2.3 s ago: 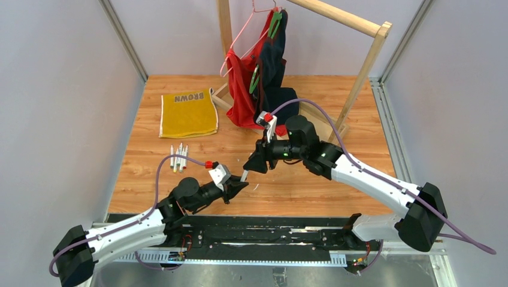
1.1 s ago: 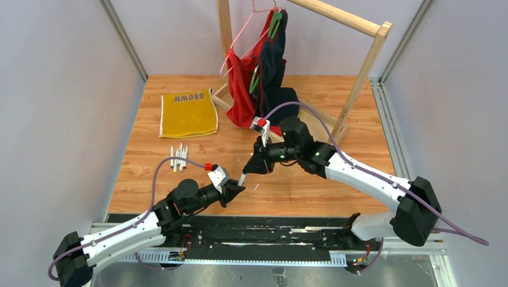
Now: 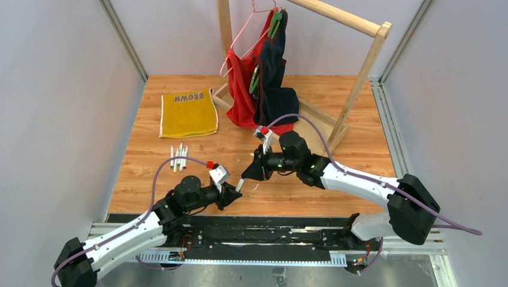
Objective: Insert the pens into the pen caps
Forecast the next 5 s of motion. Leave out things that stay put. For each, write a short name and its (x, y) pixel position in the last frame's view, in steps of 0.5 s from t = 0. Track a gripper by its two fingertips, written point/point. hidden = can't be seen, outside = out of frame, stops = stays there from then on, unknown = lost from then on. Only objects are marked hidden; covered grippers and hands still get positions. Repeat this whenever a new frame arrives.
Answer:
white pen with blue cap: (240, 183) (240, 186) (241, 189) (241, 192) (241, 190) (242, 186) (242, 183) (240, 175) (238, 168) (241, 170) (253, 173)
robot's left gripper: (240, 189)/(242, 191) (240, 193)/(241, 195) (239, 197)/(240, 199) (239, 199)/(240, 201) (238, 200)/(239, 202) (237, 202)/(238, 204) (240, 199)/(241, 200) (242, 177)/(243, 179) (245, 181)/(246, 182) (247, 183)/(248, 184) (247, 182)/(250, 185)
robot's right gripper: (242, 177)/(243, 176) (243, 182)/(244, 180) (244, 186)/(245, 184) (244, 189)/(245, 187) (243, 190)/(244, 189) (241, 194)/(242, 193) (243, 191)/(244, 189) (253, 191)/(258, 183) (256, 179)/(262, 170) (241, 172)/(248, 164) (239, 166)/(240, 165)

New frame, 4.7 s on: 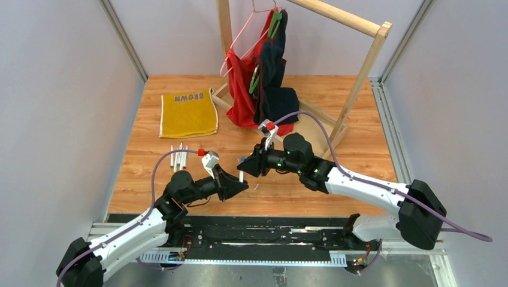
white pen with blue cap: (241, 170) (263, 176) (299, 183) stops
robot's left gripper: (247, 183)/(248, 185) (242, 172)/(251, 179) (226, 163)/(244, 166) (210, 163)/(228, 161) (180, 164)/(198, 154) (172, 171)/(185, 163) (164, 164)/(174, 157) (163, 161)/(169, 156) (165, 160)/(172, 155) stops
robot's right gripper: (237, 167)/(241, 163) (260, 164)/(262, 163) (298, 174)/(300, 173) (295, 176)/(304, 175) (292, 170)/(300, 168) (289, 165)/(296, 163) (287, 169)/(293, 167) stops

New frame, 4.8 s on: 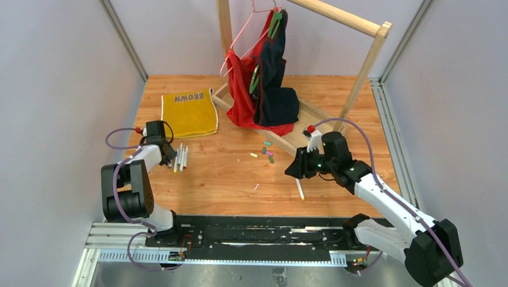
white pen: (171, 156) (195, 156) (218, 155) (240, 158) (247, 176) (245, 173) (245, 173) (244, 174) (236, 165) (229, 161) (229, 161)
robot's left gripper: (166, 159)/(171, 156) (165, 158)/(167, 157) (181, 141)/(183, 140) (244, 163)/(245, 164) (246, 175)/(247, 176) (245, 173)/(246, 175) (245, 174)/(246, 175) (246, 176)/(248, 178) (239, 170)/(241, 171) (232, 166)/(233, 167) (232, 166)/(233, 167)
robot's right gripper: (286, 171)/(291, 170) (287, 171)/(292, 169) (287, 171)/(292, 169) (281, 172)/(287, 170) (266, 173)/(272, 169) (247, 168)/(255, 163) (245, 168)/(246, 167) (242, 169)/(243, 168) (260, 167)/(267, 163) (271, 168)/(277, 165) (271, 164)/(277, 162)

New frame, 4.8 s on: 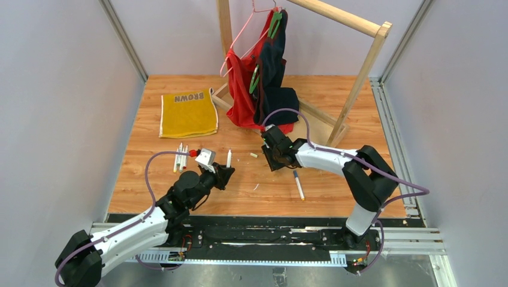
white pen: (229, 161) (229, 161) (229, 161) (237, 169) (251, 193) (259, 207) (260, 209) (262, 211) (262, 214) (263, 216) (263, 224)
green pen cap: hidden hidden hidden (271, 173) (274, 187) (277, 199) (276, 203) (275, 206) (275, 210) (275, 214) (275, 222)
robot's left gripper: (232, 166)/(233, 167) (232, 166)/(233, 167) (232, 166)/(233, 167) (238, 173)/(240, 174) (256, 199)/(257, 201) (259, 209)/(260, 211) (260, 212)/(261, 214) (261, 213)/(261, 216) (261, 215)/(262, 218) (262, 218)/(263, 221) (262, 223)/(262, 226)
robot's right gripper: (271, 166)/(277, 163) (269, 161)/(273, 159) (269, 162)/(271, 161) (272, 169)/(273, 168) (278, 191)/(279, 190) (280, 200)/(280, 199) (280, 205)/(280, 204) (279, 207)/(280, 206) (278, 209)/(279, 208) (278, 213)/(278, 213) (276, 222)/(276, 221)

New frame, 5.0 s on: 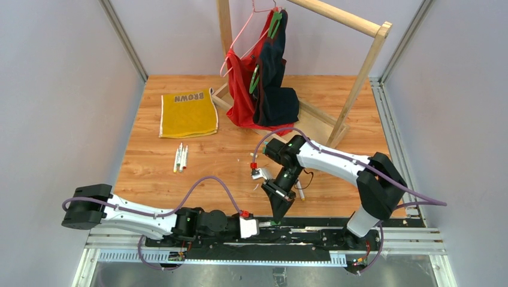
white pen: (263, 224) (261, 224) (258, 208) (251, 188) (251, 184) (253, 187) (253, 188) (251, 190) (247, 194) (245, 200) (244, 203)
green pen cap: (275, 223) (272, 223) (269, 204) (259, 179) (257, 173) (260, 178) (259, 178) (257, 181) (254, 187) (250, 192) (248, 195)
robot's left gripper: (262, 223)/(262, 226) (259, 222)/(259, 225) (259, 213)/(260, 215) (252, 187)/(253, 189) (254, 191)/(255, 192) (256, 194)/(257, 195) (256, 194)/(256, 196) (254, 194)/(254, 196) (249, 200)/(250, 201) (248, 206)/(248, 208) (246, 210)/(247, 211)
robot's right gripper: (275, 222)/(276, 222) (272, 221)/(273, 221) (267, 192)/(273, 187) (282, 169)/(291, 164) (266, 167)/(272, 159) (256, 173)/(260, 165) (256, 176)/(257, 173) (254, 177)/(255, 176) (250, 184)/(251, 182) (246, 190)/(247, 189) (245, 195)/(245, 194)

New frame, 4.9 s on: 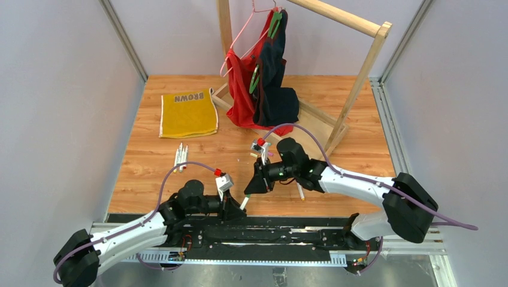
white pen: (244, 203) (244, 202) (244, 201) (243, 186) (241, 177) (241, 176) (241, 177) (241, 179) (240, 183) (239, 187) (255, 187)
green pen cap: (248, 195) (248, 194) (248, 193) (246, 176) (244, 165) (244, 165) (244, 166) (243, 169) (243, 173) (240, 177) (255, 176)
robot's left gripper: (246, 210)/(247, 211) (246, 209)/(246, 210) (246, 207)/(247, 208) (250, 197)/(250, 199) (248, 181)/(248, 183) (248, 181)/(248, 183) (248, 181)/(248, 183) (248, 185)/(249, 187) (247, 189)/(248, 190) (246, 193)/(246, 195) (246, 179)/(250, 188)
robot's right gripper: (245, 194)/(245, 193) (243, 196)/(244, 195) (242, 196)/(243, 195) (244, 188)/(246, 185) (258, 184)/(264, 174) (243, 161)/(249, 153) (238, 162)/(241, 157) (238, 166)/(239, 165) (239, 171)/(239, 170) (236, 177)/(236, 176) (242, 175)/(242, 174)

